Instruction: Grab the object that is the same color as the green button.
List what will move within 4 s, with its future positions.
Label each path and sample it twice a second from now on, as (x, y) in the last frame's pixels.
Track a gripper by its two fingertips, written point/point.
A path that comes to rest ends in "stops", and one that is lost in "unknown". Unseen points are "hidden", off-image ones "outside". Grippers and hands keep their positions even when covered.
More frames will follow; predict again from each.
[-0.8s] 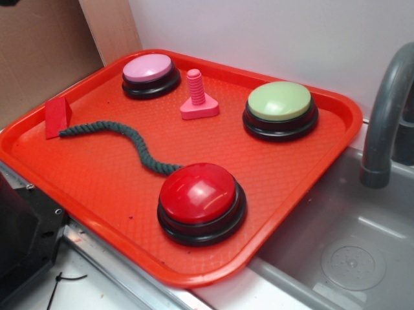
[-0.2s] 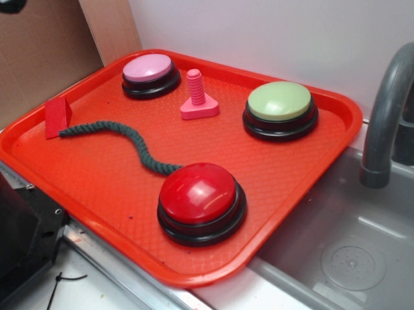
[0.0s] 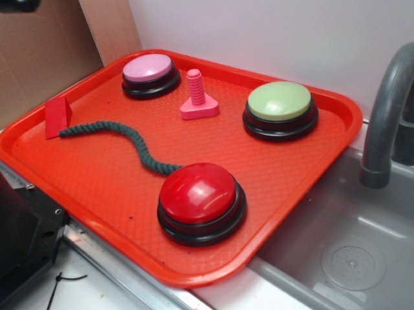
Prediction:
dark green rope: (127, 132) (127, 132) (127, 132) (127, 132) (127, 132) (126, 133) (123, 136) (98, 103) (83, 83)
robot's right gripper: outside/(34, 10) (39, 68)/(97, 47) (91, 123)/(143, 98) (112, 156)/(158, 130) (132, 170)/(171, 148) (145, 166)/(165, 155) (144, 160)/(157, 153) (113, 110)/(129, 108) (70, 45)/(82, 46)

